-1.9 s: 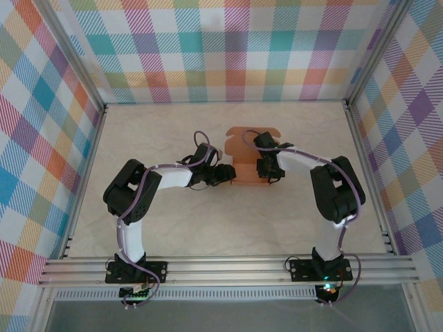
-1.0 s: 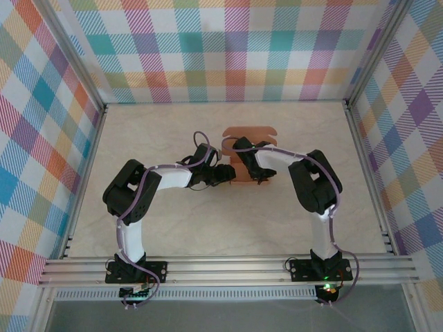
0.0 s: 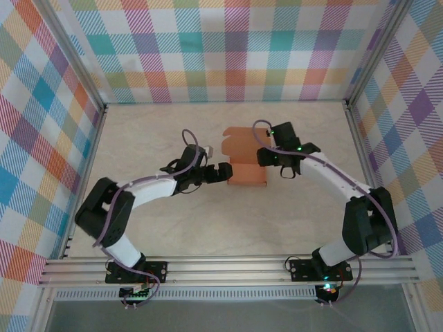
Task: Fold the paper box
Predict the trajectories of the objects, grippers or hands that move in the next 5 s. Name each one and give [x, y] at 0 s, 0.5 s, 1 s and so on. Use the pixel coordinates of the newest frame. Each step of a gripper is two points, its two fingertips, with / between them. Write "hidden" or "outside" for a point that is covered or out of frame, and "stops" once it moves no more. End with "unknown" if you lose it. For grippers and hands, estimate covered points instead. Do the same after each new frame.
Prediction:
robot's left gripper: [212, 175]/[231, 172] [194, 137]/[216, 142] [202, 130]/[218, 138] [207, 135]/[220, 142] [208, 136]/[220, 143] [208, 136]/[220, 143] [209, 138]/[220, 144] [209, 138]/[221, 144] [213, 132]/[224, 138] [218, 138]/[224, 143] [222, 140]/[225, 143]
robot's right gripper: [263, 156]/[279, 154] [271, 141]/[283, 136] [267, 138]/[274, 133] [268, 145]/[270, 143] [269, 147]/[272, 144] [271, 147]/[274, 144] [273, 146]/[275, 144] [273, 146]/[273, 146] [271, 149]/[271, 148] stops

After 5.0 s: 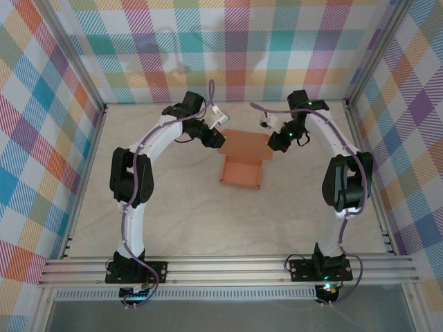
robot's left gripper: [222, 140]/[225, 143] [223, 141]/[225, 143] [224, 141]/[224, 141] [225, 141]/[225, 141] [226, 138]/[226, 138] [228, 138]/[228, 138] [229, 140]/[229, 140] [229, 146]/[229, 146] [228, 151]/[228, 151] [229, 153]/[229, 153] [230, 154]/[230, 154]
robot's right gripper: [269, 147]/[269, 146] [269, 146]/[269, 146] [268, 145]/[268, 145] [267, 145]/[267, 145] [265, 143]/[265, 143] [265, 143]/[265, 143] [264, 144]/[264, 144] [264, 149]/[265, 149] [262, 155]/[263, 155] [264, 156]/[265, 156] [266, 159]/[266, 160]

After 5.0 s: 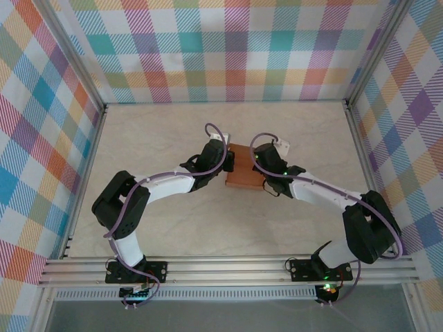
brown cardboard box: [246, 168] [246, 172] [245, 176] [245, 178] [247, 180] [246, 180] [244, 180] [243, 180] [239, 179] [234, 178] [231, 179]
robot's left gripper: [230, 154]/[230, 154] [230, 157]/[230, 157] [228, 162]/[228, 162] [228, 166]/[228, 166] [228, 172]/[228, 172] [226, 181]/[226, 181] [224, 182]/[224, 182] [224, 185]/[225, 185] [214, 190]/[229, 193] [200, 196]/[222, 204] [196, 182]/[213, 181]
robot's right gripper: [266, 159]/[266, 160] [265, 164]/[265, 164] [264, 169]/[264, 169] [264, 174]/[264, 174] [265, 175]/[265, 175] [264, 181]/[267, 181] [265, 178]/[283, 174] [252, 168]/[270, 167] [250, 177]/[268, 177] [244, 176]/[262, 177] [241, 176]/[258, 177]

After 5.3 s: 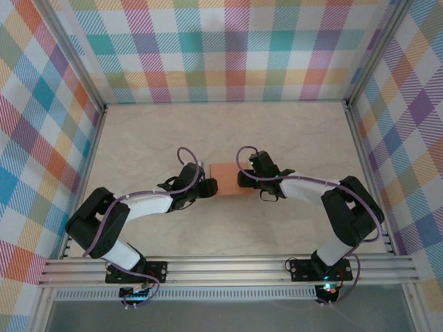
brown cardboard box: [231, 179] [228, 177] [225, 174] [222, 172] [218, 170] [217, 169] [216, 168] [224, 158] [239, 147] stops
robot's left gripper: [201, 186]/[213, 184] [205, 184]/[212, 183] [204, 183]/[210, 181] [203, 182]/[206, 179] [199, 182]/[201, 180] [199, 182]/[201, 180] [197, 183]/[201, 179] [185, 160]/[199, 159] [217, 153]/[232, 176] [227, 152]/[231, 166] [227, 153]/[229, 159]
robot's right gripper: [242, 178]/[259, 178] [246, 171]/[258, 177] [242, 172]/[251, 180] [239, 169]/[247, 178] [237, 167]/[244, 176] [230, 164]/[236, 173] [227, 164]/[230, 169] [238, 155]/[241, 160] [253, 146]/[255, 152] stops

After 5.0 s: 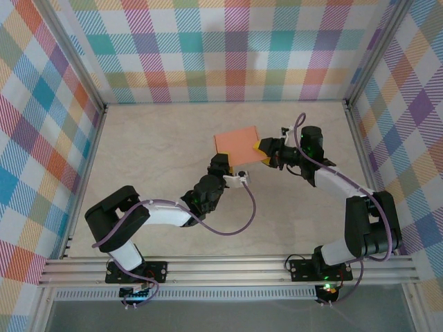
brown cardboard box: [239, 147] [235, 158] [230, 168] [228, 181] [228, 188] [229, 189] [229, 188] [227, 187] [227, 187] [229, 188] [230, 189]
robot's left gripper: [227, 153]/[229, 159] [225, 156]/[227, 163] [216, 167]/[219, 175] [216, 183]/[219, 191] [214, 188]/[216, 196] [215, 190]/[217, 198] [215, 190]/[218, 198] [215, 189]/[218, 196] [215, 188]/[219, 195] [216, 188]/[219, 195] [218, 184]/[225, 200]
robot's right gripper: [254, 147]/[256, 153] [254, 146]/[257, 156] [269, 146]/[277, 153] [258, 167]/[268, 156] [253, 173]/[257, 164] [249, 176]/[250, 172] [249, 175]/[249, 175] [244, 170]/[244, 170] [244, 172]/[244, 172] [245, 174]/[245, 174] [246, 177]/[246, 177]

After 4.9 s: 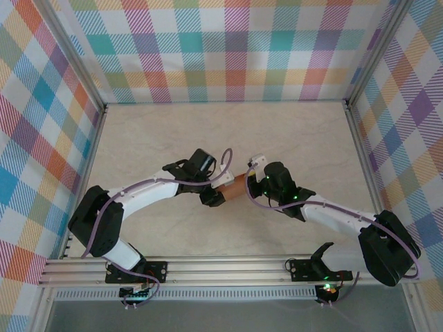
robot's left gripper: [218, 186]/[223, 199] [213, 172]/[225, 192] [198, 185]/[208, 193] [204, 185]/[208, 187] [203, 184]/[207, 187] [199, 184]/[204, 187] [200, 187]/[201, 187] [201, 187]/[201, 187] [204, 180]/[204, 180] [203, 178]/[203, 178] [204, 174]/[204, 174]

